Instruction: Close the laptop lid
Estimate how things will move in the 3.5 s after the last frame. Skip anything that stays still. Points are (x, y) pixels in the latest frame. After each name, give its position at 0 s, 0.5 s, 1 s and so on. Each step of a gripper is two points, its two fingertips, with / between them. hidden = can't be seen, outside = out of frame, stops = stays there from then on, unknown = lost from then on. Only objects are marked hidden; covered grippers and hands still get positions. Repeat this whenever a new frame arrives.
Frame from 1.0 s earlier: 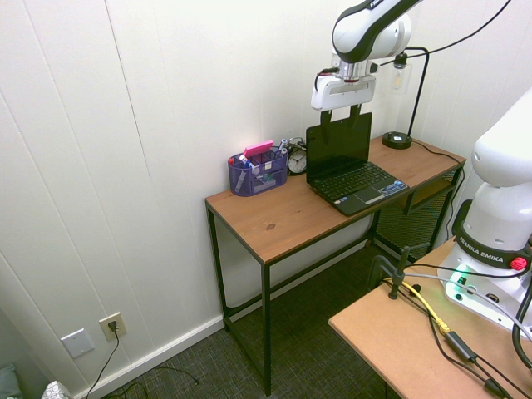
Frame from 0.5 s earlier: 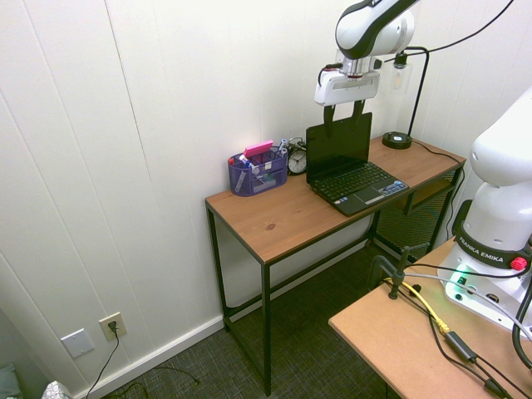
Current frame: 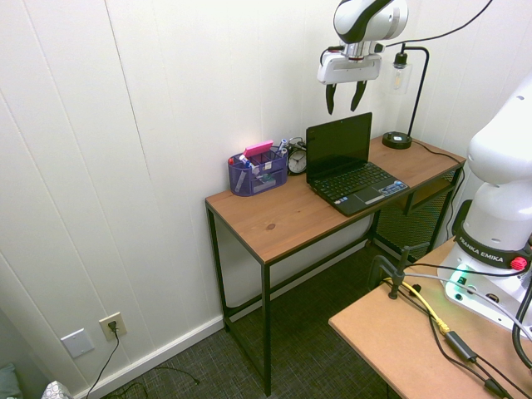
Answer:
robot gripper: (331, 114)/(352, 111) (321, 113)/(343, 110) (314, 123)/(334, 121) (316, 131)/(333, 129) (323, 133)/(333, 131) (330, 133)/(333, 132) (336, 138)/(338, 137) (339, 140)/(342, 140)

